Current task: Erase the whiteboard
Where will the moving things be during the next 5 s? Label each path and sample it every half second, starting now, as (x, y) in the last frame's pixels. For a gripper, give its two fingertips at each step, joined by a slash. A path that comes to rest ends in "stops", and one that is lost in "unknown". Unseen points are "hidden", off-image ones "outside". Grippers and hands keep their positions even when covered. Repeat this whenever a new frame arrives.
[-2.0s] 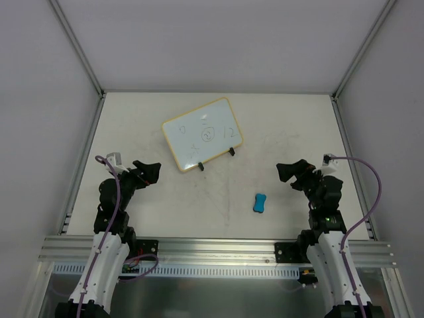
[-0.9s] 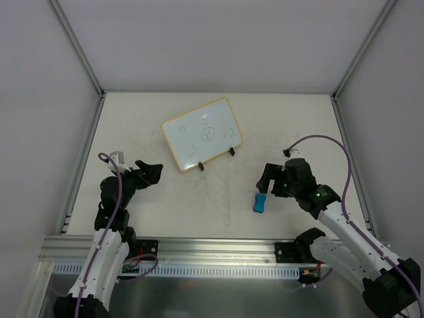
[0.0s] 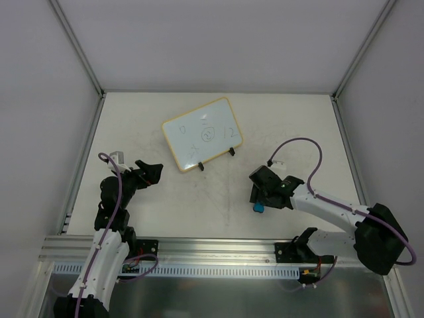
blue bone-shaped eraser: (260, 203) (259, 203) (258, 201) (255, 183) (246, 164) (236, 154) (226, 150) (211, 149) (205, 147) (199, 145) (194, 150)
left gripper: (163, 166)/(158, 182) (163, 166)/(158, 183) (164, 165)/(159, 182) (170, 161)/(162, 176) (174, 146)/(165, 159) (174, 138)/(168, 145) (175, 139)/(171, 143) (176, 140)/(173, 142) stops
right gripper: (250, 201)/(266, 205) (251, 201)/(264, 204) (252, 200)/(263, 202) (249, 181)/(260, 183) (240, 162)/(251, 163) (230, 153)/(241, 152) (220, 149)/(230, 148) (206, 148)/(216, 147) (199, 147)/(209, 145) (195, 146)/(204, 143) (190, 151)/(199, 148)

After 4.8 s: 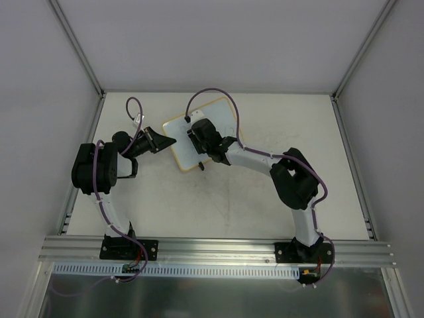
blue bone-shaped eraser: (198, 145) (189, 158) (190, 158) (200, 149) (201, 148) (196, 150) (190, 154) (212, 142) (229, 136) (235, 134) (230, 135)
right gripper: (193, 146)/(203, 143) (184, 159)/(194, 156) (186, 158)/(195, 156) (196, 149)/(206, 147) (197, 148)/(207, 146) (192, 150)/(201, 149) (188, 154)/(196, 153) (209, 142)/(217, 142) (227, 136)/(234, 136) (234, 134)/(240, 134) (229, 135)/(236, 135)

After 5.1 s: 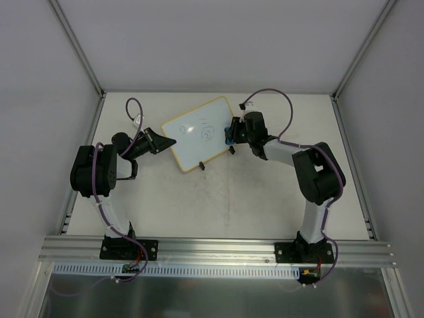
blue bone-shaped eraser: (229, 136) (216, 136) (229, 132) (238, 134) (243, 142) (249, 146) (241, 139) (235, 136) (238, 139) (242, 147) (236, 135)
right gripper: (227, 135)/(235, 136) (214, 135)/(222, 135) (228, 131)/(235, 132) (236, 133)/(243, 134) (239, 140)/(248, 140) (245, 143)/(254, 144) (237, 137)/(246, 136) (230, 134)/(240, 133) (233, 137)/(242, 135) (237, 145)/(246, 143) (231, 134)/(241, 132)

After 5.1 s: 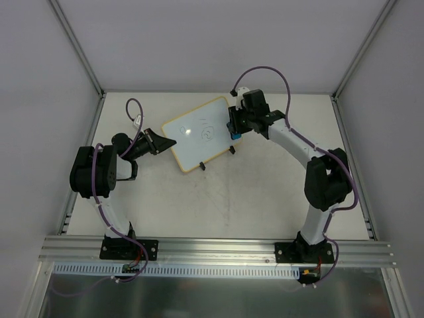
blue bone-shaped eraser: (234, 131) (222, 130) (214, 132) (192, 144) (209, 130) (218, 123) (201, 125) (180, 138) (183, 132) (212, 114) (220, 111)
right gripper: (229, 129)/(238, 128) (219, 129)/(227, 128) (210, 132)/(219, 130) (189, 144)/(197, 141) (206, 130)/(214, 128) (214, 122)/(223, 120) (197, 125)/(205, 122) (176, 139)/(185, 135) (179, 133)/(188, 130) (208, 113)/(217, 111) (216, 110)/(225, 108)

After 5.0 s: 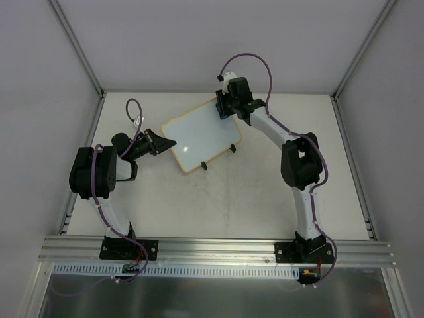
blue bone-shaped eraser: (222, 110) (195, 121) (176, 135) (182, 127) (210, 110) (232, 103) (257, 115) (264, 143) (263, 174) (261, 182) (261, 182)
right gripper: (218, 109)/(227, 107) (191, 121)/(200, 118) (172, 136)/(180, 132) (177, 127)/(186, 124) (205, 109)/(215, 107) (227, 102)/(236, 101) (253, 113)/(262, 113) (259, 141)/(269, 142) (258, 172)/(268, 172) (256, 181)/(267, 181) (254, 180)/(266, 180)

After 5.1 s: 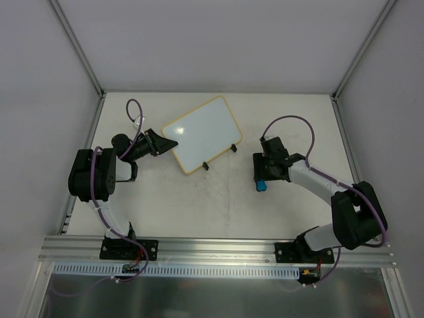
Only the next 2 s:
left gripper: (178, 142)/(176, 146) (171, 145)/(167, 150) (161, 152)/(153, 168) (154, 158)/(150, 179) (156, 168)/(152, 186)
right gripper: (254, 180)/(266, 180) (256, 177)/(268, 177) (264, 164)/(268, 173) (266, 169)/(272, 183) (268, 176)/(272, 193)

